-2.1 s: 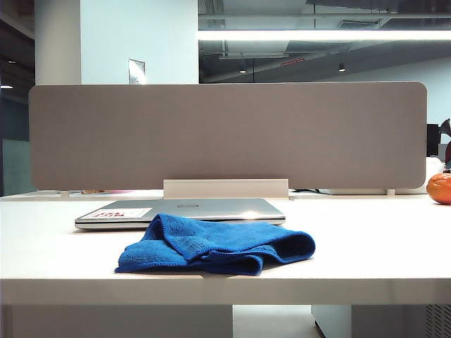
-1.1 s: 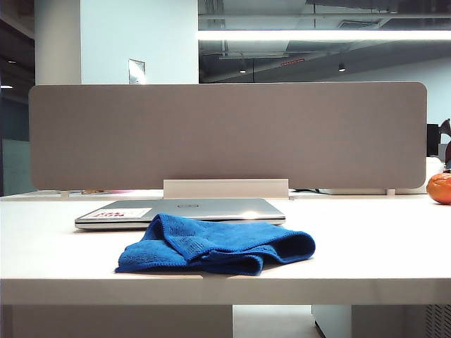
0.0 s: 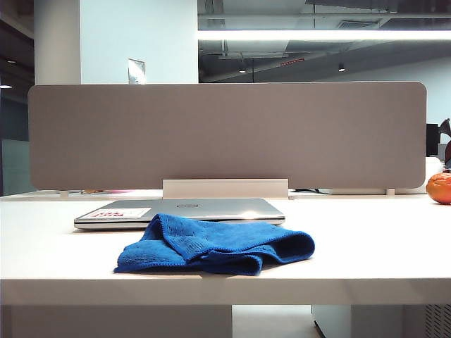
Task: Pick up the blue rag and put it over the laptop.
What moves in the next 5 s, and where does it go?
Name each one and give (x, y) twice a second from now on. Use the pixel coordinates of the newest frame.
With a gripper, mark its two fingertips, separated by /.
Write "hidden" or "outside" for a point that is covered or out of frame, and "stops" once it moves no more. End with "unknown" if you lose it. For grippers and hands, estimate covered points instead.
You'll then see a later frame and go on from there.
blue rag: (215, 247) (215, 247) (215, 247) (215, 247) (215, 247) (215, 247) (215, 247) (215, 247) (214, 247) (212, 239) (218, 182)
robot's left gripper: outside outside outside (43, 55)/(45, 54) (126, 110)/(128, 109) (147, 158)/(155, 153) (156, 202)/(184, 190) (142, 216)/(183, 207) (160, 238)/(201, 232) (176, 233)/(179, 233) (211, 131)/(213, 130)

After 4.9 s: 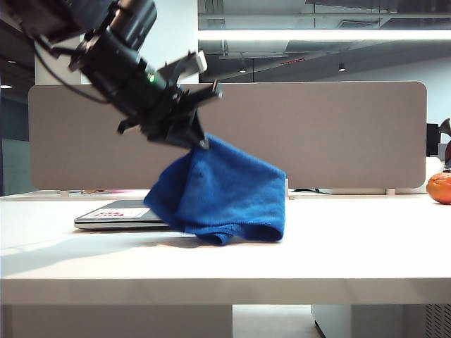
blue rag: (218, 192) (218, 145) (210, 172) (197, 181) (191, 188) (188, 196) stops
robot's left gripper: (207, 148)/(209, 147) (207, 98)/(209, 98) (197, 142)/(199, 142) (164, 170)/(166, 171) (149, 173)/(178, 177) (111, 133)/(146, 142) (125, 113)/(126, 113) (114, 89)/(116, 89) (59, 71)/(61, 70) (2, 84)/(5, 83) outside

